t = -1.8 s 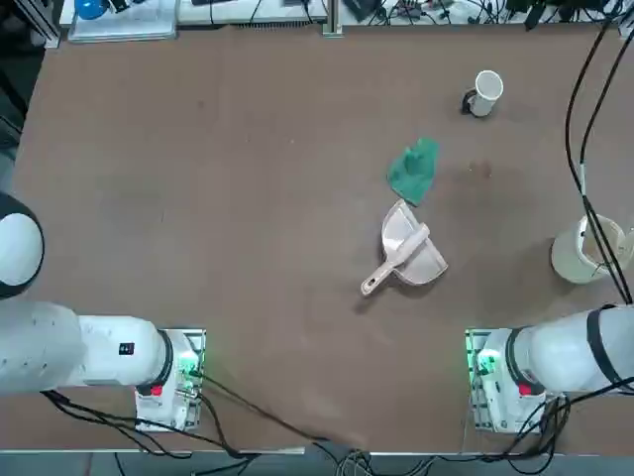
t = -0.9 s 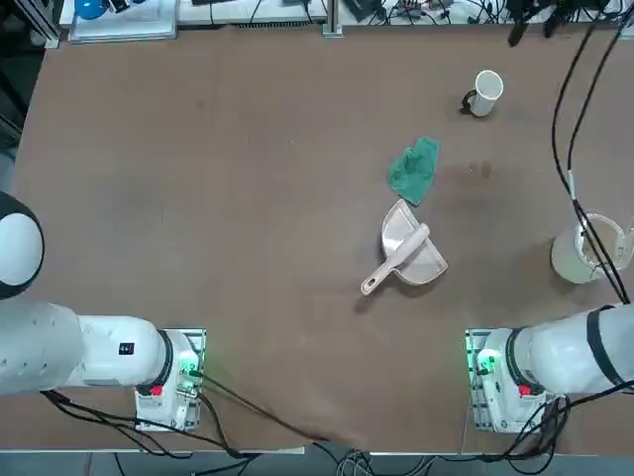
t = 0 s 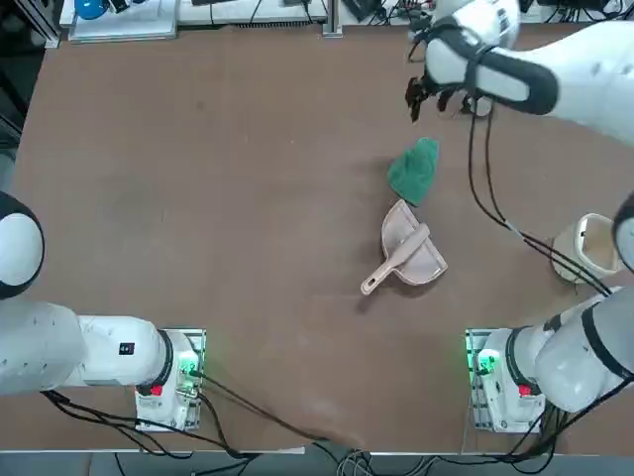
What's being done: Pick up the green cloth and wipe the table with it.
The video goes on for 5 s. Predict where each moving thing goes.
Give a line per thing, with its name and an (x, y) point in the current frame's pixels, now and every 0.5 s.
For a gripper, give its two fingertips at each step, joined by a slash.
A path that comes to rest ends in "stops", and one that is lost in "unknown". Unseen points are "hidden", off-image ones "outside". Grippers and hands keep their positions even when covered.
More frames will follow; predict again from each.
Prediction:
green cloth: (413, 172) (413, 172) (413, 172) (413, 172) (421, 166) (438, 155) (455, 145) (486, 143) (514, 150) (514, 161) (501, 169)
right gripper: (414, 121)/(442, 111) (402, 141)/(428, 134) (401, 154)/(424, 147) (399, 166)/(420, 160) (410, 165)/(427, 159) (434, 149)/(445, 145) (459, 133)/(464, 131) (491, 131)/(496, 130) (519, 139)/(524, 138) (518, 153)/(523, 152) (497, 167)/(502, 166)

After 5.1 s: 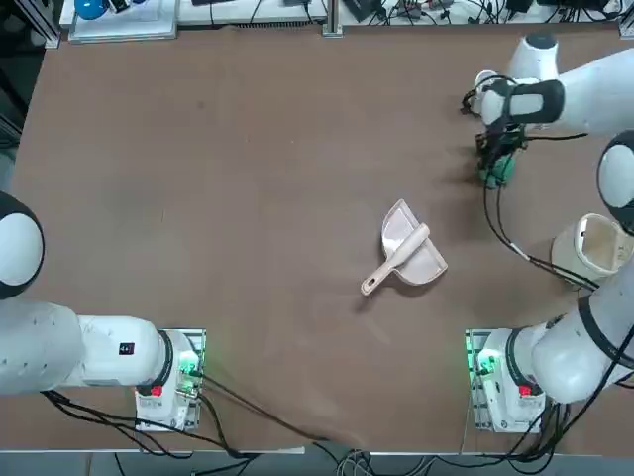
green cloth: (496, 170) (471, 171) (454, 168) (475, 166) (496, 165) (498, 166) (484, 168) (461, 171) (432, 176) (456, 173) (483, 162)
right gripper: (488, 170)/(493, 168) (460, 172)/(465, 170) (444, 167)/(449, 165) (472, 164)/(477, 164) (500, 162)/(504, 163) (502, 164)/(506, 165) (482, 168)/(487, 168) (453, 173)/(458, 172) (428, 177)/(433, 176) (465, 166)/(470, 166) (493, 153)/(498, 153)

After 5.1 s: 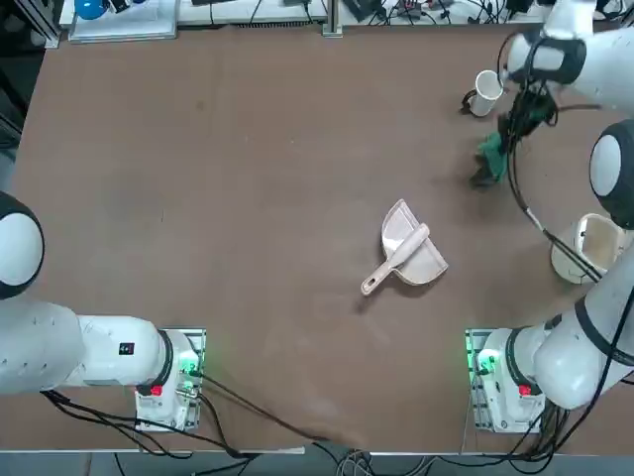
green cloth: (490, 160) (471, 125) (431, 110) (398, 136) (396, 152) stops
right gripper: (500, 150)/(505, 150) (478, 118)/(483, 118) (437, 101)/(443, 101) (403, 130)/(409, 130) (394, 147)/(400, 147) (389, 164)/(400, 166) (382, 147)/(403, 149) (388, 86)/(415, 92) (412, 37)/(442, 42) outside outside

